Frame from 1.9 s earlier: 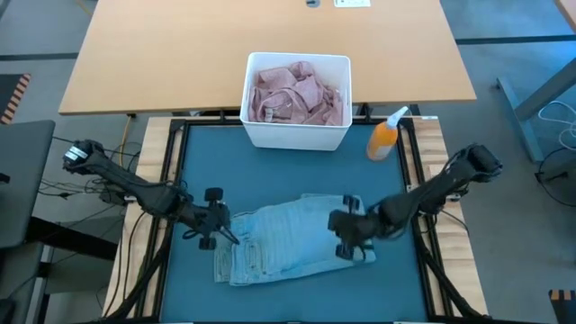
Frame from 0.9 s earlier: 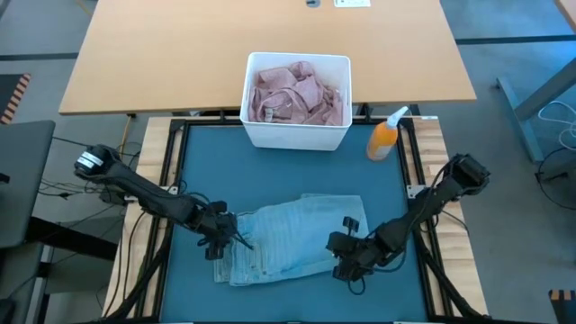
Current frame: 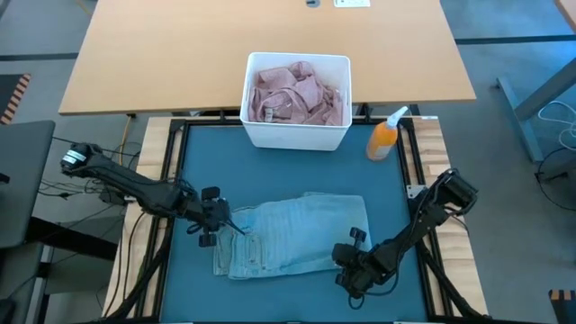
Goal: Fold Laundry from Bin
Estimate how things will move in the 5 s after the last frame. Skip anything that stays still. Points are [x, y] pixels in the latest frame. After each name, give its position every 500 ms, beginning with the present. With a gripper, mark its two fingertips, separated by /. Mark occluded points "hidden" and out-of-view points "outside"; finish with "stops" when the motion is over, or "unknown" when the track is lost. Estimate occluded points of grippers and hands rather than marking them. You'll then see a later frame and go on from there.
robot's left gripper: [226, 220]/[226, 225] [232, 202]/[232, 214] [240, 206]/[240, 211] [230, 206]/[230, 206] [227, 205]/[227, 205] [225, 201]/[225, 201] [212, 197]/[212, 204] [231, 253]/[227, 262] [242, 266]/[237, 278] [243, 257]/[238, 272] [232, 258]/[232, 260]
robot's right gripper: [337, 253]/[337, 253] [336, 254]/[336, 253] [337, 253]/[338, 252] [341, 250]/[342, 249] [356, 244]/[356, 244] [362, 248]/[363, 247] [361, 247]/[361, 247] stops

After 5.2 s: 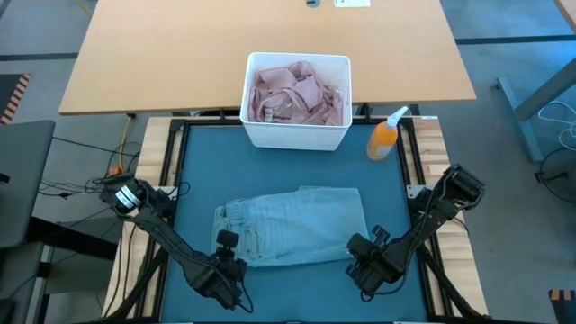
robot's left gripper: [227, 252]/[227, 253] [218, 257]/[218, 257] [218, 256]/[218, 256] [215, 258]/[215, 258] [207, 251]/[204, 258] [238, 217]/[238, 226] [233, 204]/[234, 206] [230, 207]/[230, 207] [228, 207]/[228, 207] [237, 203]/[237, 203] [229, 199]/[229, 199]
robot's right gripper: [356, 249]/[357, 249] [357, 250]/[357, 249] [350, 252]/[350, 252] [353, 256]/[354, 255] [354, 258]/[355, 257] [354, 259]/[354, 258] [340, 228]/[340, 227] [338, 201]/[339, 201] [341, 197]/[341, 197] [339, 192]/[339, 191] [339, 192]/[339, 191]

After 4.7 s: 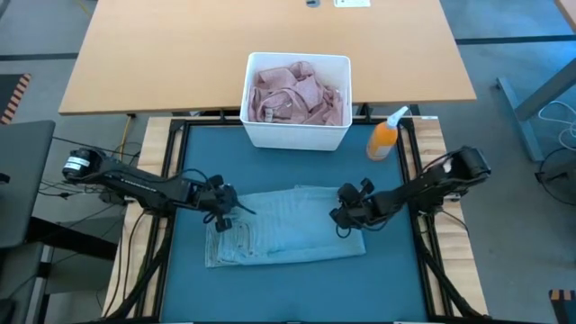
light blue jeans: [286, 226] [286, 226] [285, 225] [285, 225] [285, 225] [287, 227] [296, 228] [297, 226] [298, 226] [308, 224] [313, 226]
robot's left gripper: [233, 205]/[233, 205] [233, 194]/[233, 194] [246, 196]/[246, 197] [246, 195]/[247, 199] [260, 223]/[259, 228] [287, 224]/[286, 229] [309, 233]/[308, 238] [307, 220]/[306, 222] [276, 243]/[276, 243] [299, 246]/[299, 246] [320, 241]/[320, 241]
robot's right gripper: [339, 192]/[340, 192] [342, 202]/[343, 201] [353, 222]/[361, 218] [345, 224]/[358, 218] [347, 220]/[349, 218] [345, 219]/[346, 218] [341, 207]/[341, 206] [344, 206]/[345, 205] [348, 203]/[349, 202] [343, 201]/[344, 200] [331, 205]/[332, 204]

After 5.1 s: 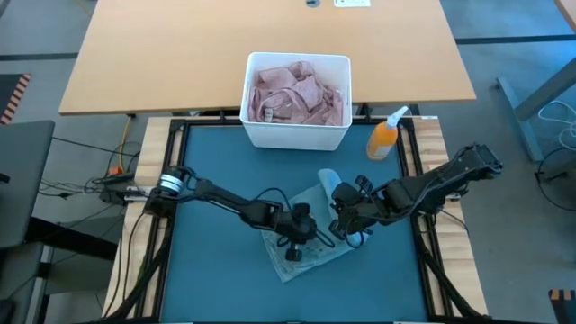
light blue jeans: [314, 226] [314, 226] [313, 226] [313, 226] [311, 226] [310, 227] [305, 228] [300, 231] stops
robot's left gripper: [314, 239]/[314, 239] [287, 245]/[287, 245] [282, 246]/[282, 246] [284, 248]/[284, 248] [283, 248]/[283, 248] [279, 247]/[279, 247] [268, 254]/[268, 254] [275, 257]/[275, 257] [269, 256]/[269, 256] [258, 242]/[258, 242] [263, 238]/[262, 242]
robot's right gripper: [331, 205]/[332, 204] [332, 205]/[333, 204] [324, 213]/[325, 211] [295, 231]/[296, 229] [277, 240]/[278, 239] [281, 238]/[282, 237] [277, 239]/[278, 238] [270, 249]/[271, 248] [270, 256]/[271, 254] stops

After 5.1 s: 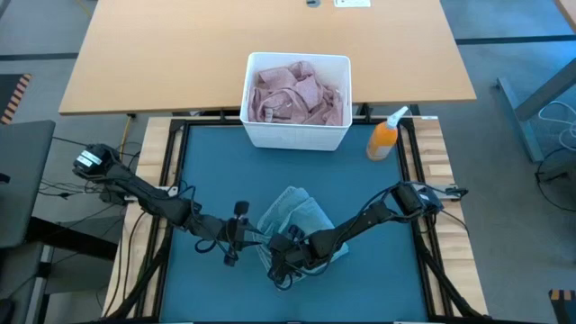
light blue jeans: [300, 235] [300, 235] [298, 236] [295, 236] [290, 237] [285, 236] stops
robot's left gripper: [265, 234]/[263, 242] [274, 232]/[271, 245] [266, 235]/[266, 236] [260, 233]/[260, 233] [250, 228]/[250, 228] [240, 221]/[238, 227] [252, 212]/[251, 224] [283, 212]/[282, 223] [287, 205]/[287, 214] [288, 206]/[288, 216] [290, 186]/[291, 196]
robot's right gripper: [271, 254]/[272, 251] [271, 253]/[272, 251] [269, 256]/[271, 251] [278, 269]/[279, 264] [277, 275]/[278, 274] [278, 276]/[278, 275] [280, 276]/[280, 275] [278, 273]/[278, 273] [292, 254]/[292, 253] [321, 241]/[321, 241] [323, 244]/[324, 243]

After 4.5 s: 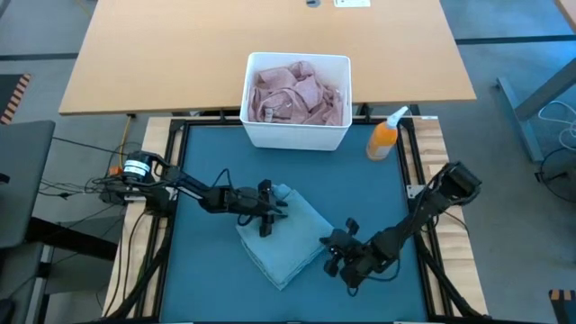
light blue jeans: [285, 236] [285, 236] [285, 236] [285, 236] [285, 236] [285, 236] [285, 235] [283, 232] [280, 229] [274, 224] [275, 219]
robot's left gripper: [288, 206]/[288, 216] [290, 186]/[291, 196] [298, 184]/[300, 191] [296, 185]/[297, 192] [285, 181]/[286, 183] [307, 178]/[307, 178] [281, 244]/[281, 244] [264, 226]/[264, 226] [261, 248]/[261, 248] [248, 231]/[248, 231] [249, 209]/[249, 209]
robot's right gripper: [321, 241]/[321, 241] [323, 244]/[324, 243] [322, 244]/[323, 244] [323, 246]/[323, 245] [323, 247]/[324, 246] [326, 243]/[327, 243] [327, 222]/[327, 221] [323, 280]/[323, 280] [320, 210]/[320, 210] [312, 224]/[312, 223] [321, 251]/[322, 251]

